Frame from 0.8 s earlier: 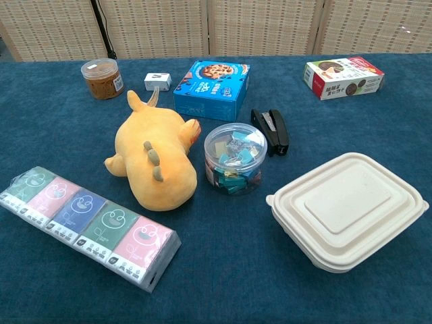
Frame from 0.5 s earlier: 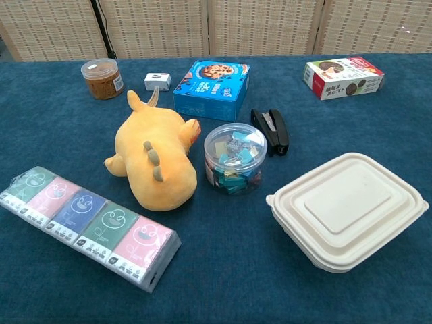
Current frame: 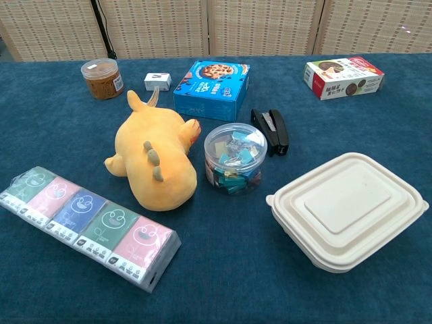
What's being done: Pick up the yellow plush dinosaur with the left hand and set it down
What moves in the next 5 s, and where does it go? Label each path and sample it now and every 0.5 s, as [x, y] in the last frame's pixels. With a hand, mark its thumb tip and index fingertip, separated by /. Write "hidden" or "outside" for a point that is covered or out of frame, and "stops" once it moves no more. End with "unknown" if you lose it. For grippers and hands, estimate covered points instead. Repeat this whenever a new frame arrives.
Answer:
yellow plush dinosaur: [155, 153] [155, 153] [155, 153] [155, 151] [157, 148] [163, 150] [167, 156] [162, 148] [155, 136] [155, 138] [157, 149]
left robot hand: outside [86, 183]/[148, 90] [140, 200]/[192, 124] [156, 195]/[198, 126] [169, 188]/[204, 125] [181, 204]/[220, 134] [190, 243]/[242, 161] [185, 225]/[231, 149] [178, 170]/[206, 111] [168, 144]/[196, 87] [146, 131]/[188, 70]

